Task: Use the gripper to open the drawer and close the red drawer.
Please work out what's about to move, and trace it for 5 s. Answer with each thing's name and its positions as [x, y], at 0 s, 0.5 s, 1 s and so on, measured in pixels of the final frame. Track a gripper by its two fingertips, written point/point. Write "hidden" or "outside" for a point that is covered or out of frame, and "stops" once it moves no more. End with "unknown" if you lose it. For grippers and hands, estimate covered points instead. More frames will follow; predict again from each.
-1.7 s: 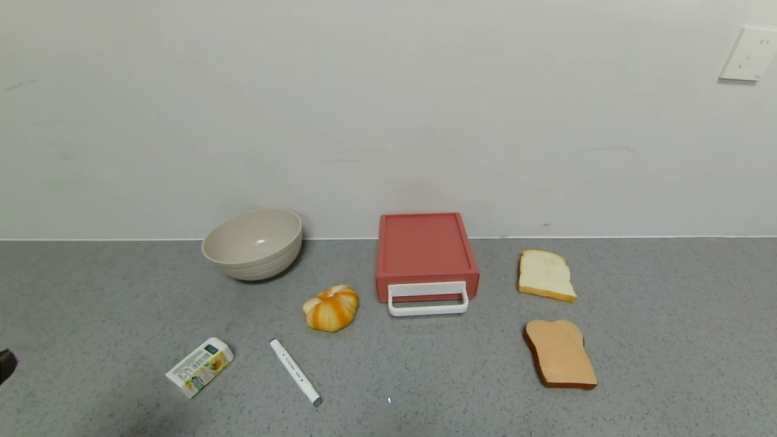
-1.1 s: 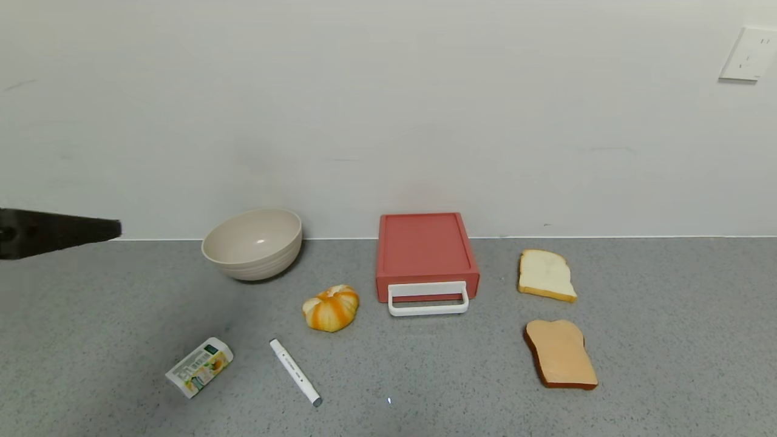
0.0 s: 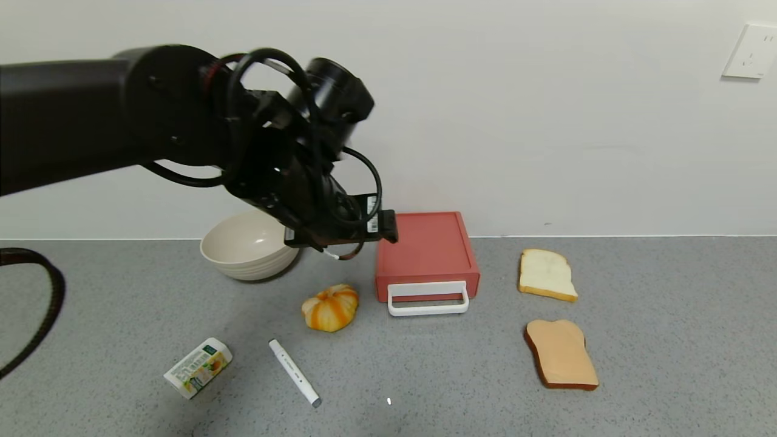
red drawer with white handle: [427, 263] [427, 263] [427, 263] [427, 263] [427, 263] [427, 263] [427, 263] [428, 266] [428, 271] [429, 278] [431, 291]
robot's left gripper: [327, 246]/[394, 241] [374, 283]/[435, 279] [391, 294]/[446, 286] [400, 300]/[454, 293] [404, 303]/[457, 301] [405, 300]/[457, 298] [404, 300]/[455, 300] [404, 304]/[455, 305] [403, 317]/[456, 319] [402, 334]/[457, 334] [401, 355]/[459, 354]

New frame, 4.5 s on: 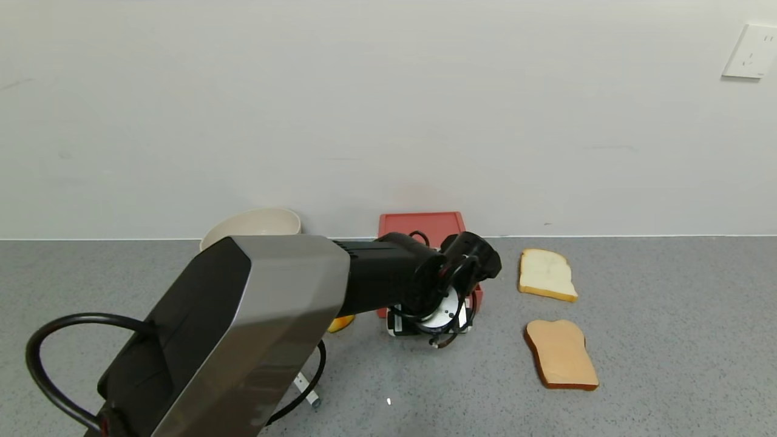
red drawer with white handle: [429, 277] [431, 291] [432, 300] [432, 311] [434, 325] [435, 340] stops
robot's left gripper: [402, 333]/[457, 333] [401, 354]/[459, 352] [403, 371]/[462, 369] [403, 386]/[465, 384] [402, 406]/[467, 408] [399, 414]/[466, 417] [398, 393]/[468, 396] [397, 368]/[478, 382] [401, 323]/[484, 344] [363, 268]/[429, 282] [334, 244]/[392, 248]

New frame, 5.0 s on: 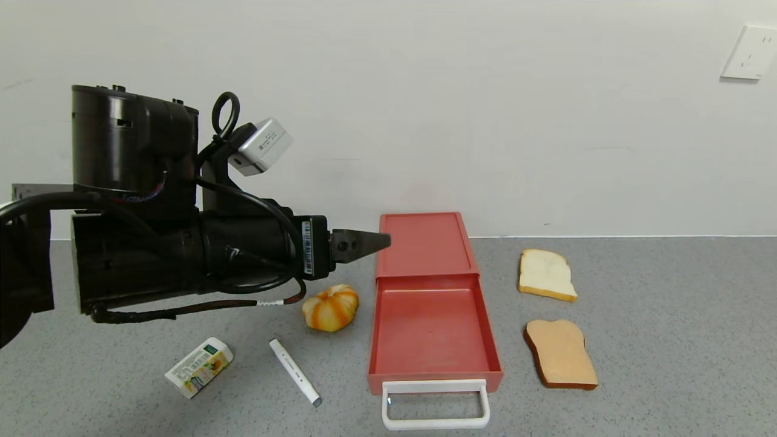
robot's left gripper: [334, 244]/[392, 248] [333, 246]/[392, 249] [320, 257]/[383, 260] [328, 294]/[405, 285] [360, 337]/[437, 330] [379, 390]/[457, 387] outside outside outside outside [397, 431]/[465, 430]

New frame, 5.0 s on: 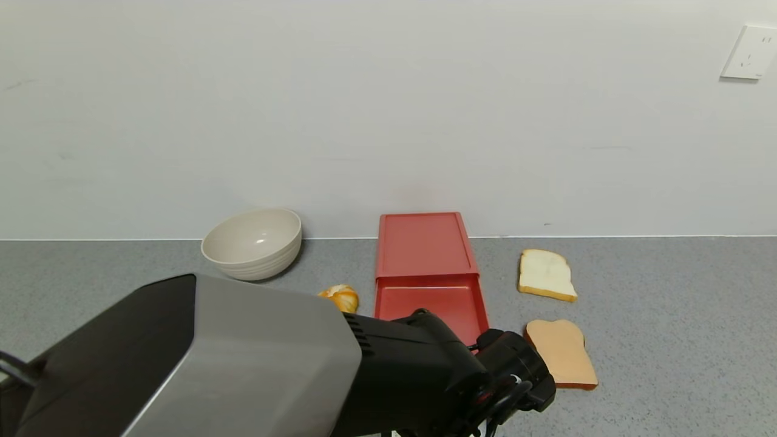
red drawer with white handle: [435, 341] [433, 331] [432, 313] [431, 300] [430, 286] [429, 276] [428, 267] stops
robot's left gripper: [397, 431]/[465, 430] [398, 417]/[465, 416] [397, 395]/[461, 391] [399, 379]/[460, 377] [400, 360]/[459, 359] [397, 343]/[454, 342] [397, 330]/[452, 330] [397, 321]/[451, 322] [398, 311]/[451, 313] [392, 310]/[448, 313] [403, 335]/[462, 333]

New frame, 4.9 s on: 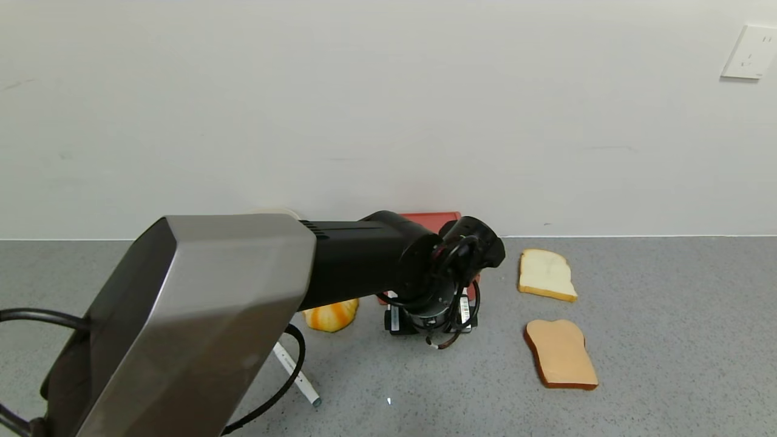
robot's left gripper: [401, 328]/[460, 327] [405, 340]/[462, 339] [403, 325]/[456, 325] [400, 316]/[453, 318] [396, 330]/[453, 334] [378, 310]/[446, 315] [316, 271]/[389, 274] [229, 267]/[303, 278] [111, 273]/[186, 306] outside/[42, 366] outside

